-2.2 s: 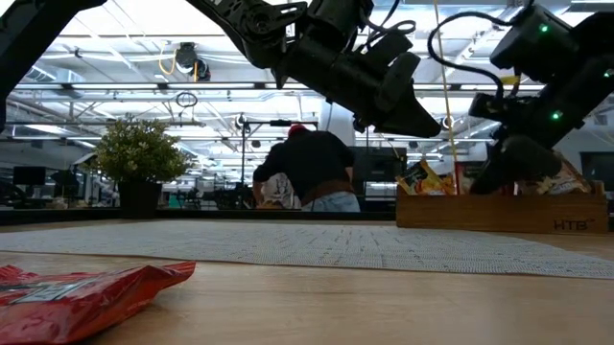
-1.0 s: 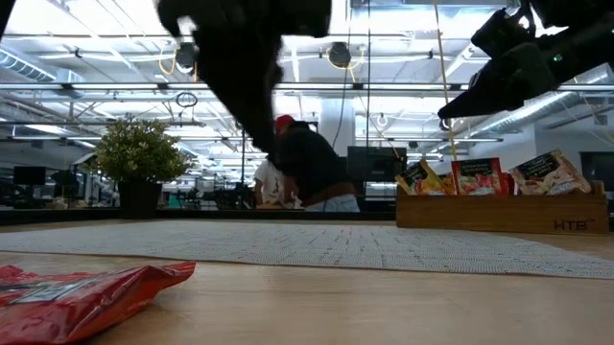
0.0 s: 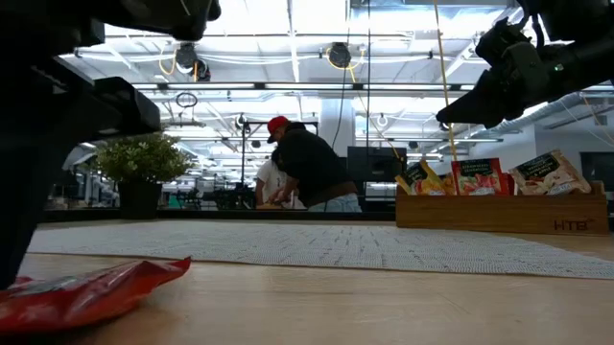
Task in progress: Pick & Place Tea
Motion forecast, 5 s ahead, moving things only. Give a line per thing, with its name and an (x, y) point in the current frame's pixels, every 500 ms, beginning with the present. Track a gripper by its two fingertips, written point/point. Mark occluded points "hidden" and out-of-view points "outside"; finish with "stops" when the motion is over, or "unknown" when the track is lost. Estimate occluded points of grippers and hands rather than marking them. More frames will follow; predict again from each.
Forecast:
red tea packet: (67, 295) (66, 277) (66, 259) (65, 250) (72, 249) (125, 216) (247, 136) (325, 90) (338, 94) (347, 99) (361, 98)
robot's left gripper: outside (79, 288)/(44, 306) (55, 239)/(39, 247) (63, 197)/(53, 203) (67, 226)/(44, 249) (69, 270)/(51, 289) (211, 143)/(211, 144) (327, 100)/(327, 101) (338, 104)/(337, 106) (341, 104)/(341, 105) (360, 73)/(361, 74)
robot's right gripper: (438, 110)/(438, 110) (438, 109)/(438, 109) (438, 109)/(438, 109) (438, 110)/(438, 110) (438, 110)/(438, 110) (438, 110)/(438, 110) (437, 103)/(437, 103) (391, 82)/(389, 93) (372, 73)/(364, 91) (358, 82)/(354, 92) (366, 83)/(366, 83)

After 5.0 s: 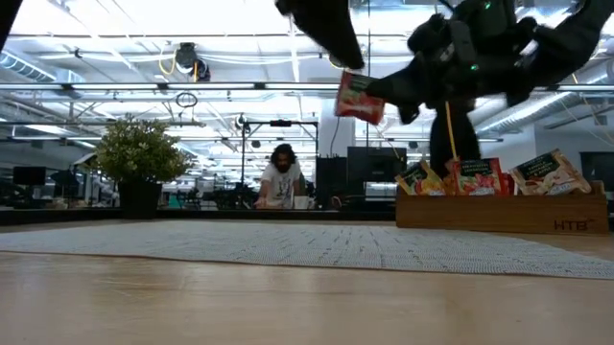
red tea packet: (361, 98) (449, 139) (477, 173) (483, 186) (482, 186) (481, 181) (481, 183) (481, 189) (481, 191) (478, 184) (478, 180)
robot's left gripper: (360, 73)/(361, 74) (306, 16)/(305, 13) (274, 26)/(274, 23) (274, 26)/(274, 23) (274, 26)/(274, 23) (274, 26)/(274, 23) (274, 26)/(274, 24) (274, 28)/(274, 25) (274, 28)/(274, 25) (274, 29)/(274, 27) (213, 19)/(211, 16)
robot's right gripper: (366, 83)/(366, 83) (450, 118)/(450, 118) (480, 157)/(480, 157) (482, 173)/(482, 173) (482, 173)/(482, 171) (469, 152)/(472, 146) (469, 148)/(469, 148) (481, 188)/(481, 188) (487, 198)/(487, 198) (474, 175)/(474, 175) (463, 86)/(463, 86)

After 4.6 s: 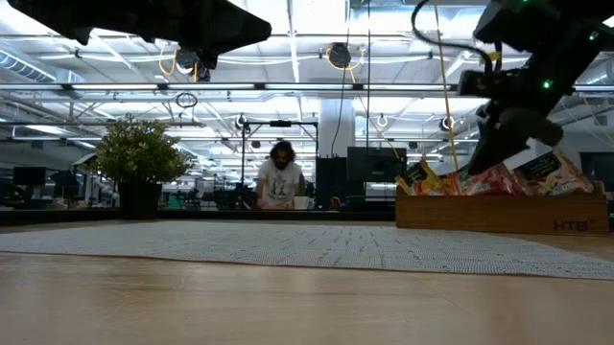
robot's left gripper: (274, 30)/(274, 28) (194, 32)/(192, 29) (149, 54)/(146, 50) stops
robot's right gripper: (472, 170)/(472, 170) (471, 71)/(471, 71) (518, 59)/(518, 59) stops

